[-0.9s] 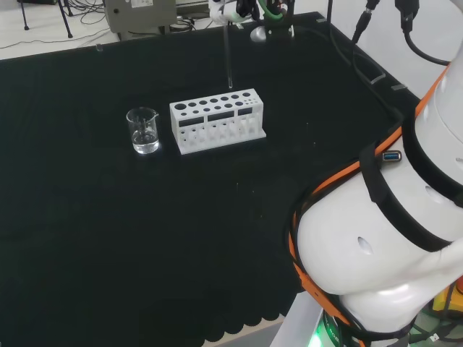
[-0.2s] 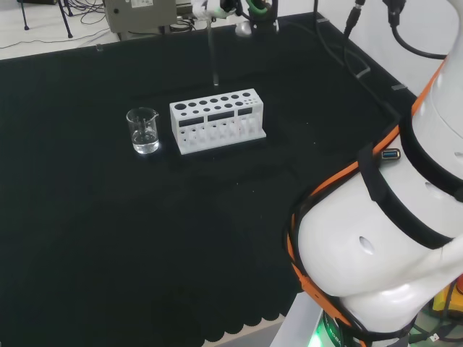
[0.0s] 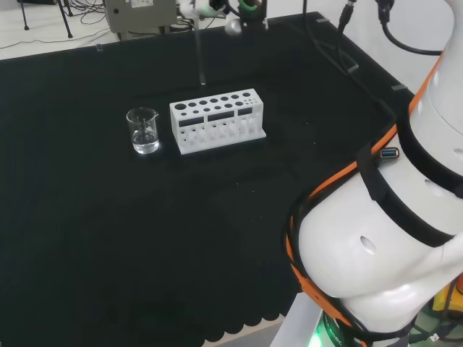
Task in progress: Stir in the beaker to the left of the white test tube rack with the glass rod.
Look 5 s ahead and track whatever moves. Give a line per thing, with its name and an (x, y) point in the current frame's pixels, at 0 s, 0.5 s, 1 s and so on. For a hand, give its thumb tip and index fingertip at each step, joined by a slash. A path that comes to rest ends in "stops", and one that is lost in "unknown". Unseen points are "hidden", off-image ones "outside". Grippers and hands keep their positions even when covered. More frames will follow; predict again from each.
glass stirring rod: (199, 40) (163, 45) (142, 55) (134, 58) (127, 61) (129, 63) (134, 69) (134, 78) (135, 86) (137, 94) (138, 94)
five-fingered robot hand: (196, 13)/(187, 9) (159, 14)/(150, 12) (140, 24)/(131, 20) (130, 26)/(121, 22) (122, 28)/(113, 24) (124, 30)/(115, 26) (129, 36)/(121, 31) (130, 46)/(121, 41) (130, 57)/(121, 51) (132, 66)/(124, 61) (134, 68)/(125, 62)

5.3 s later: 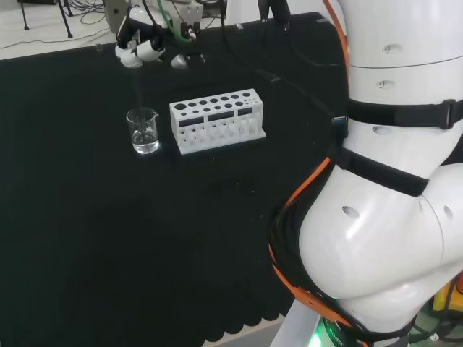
glass stirring rod: (137, 88) (147, 89) (145, 97) (141, 92) (145, 91) (139, 96) (133, 96) (141, 92) (147, 92) (141, 89) (136, 87)
five-fingered robot hand: (133, 61)/(124, 56) (145, 63)/(137, 58) (143, 71)/(134, 66) (138, 66)/(129, 61) (143, 65)/(134, 60) (136, 71)/(127, 65) (129, 70)/(120, 65) (137, 66)/(129, 60) (145, 66)/(137, 61) (138, 63)/(129, 57) (132, 60)/(123, 54)

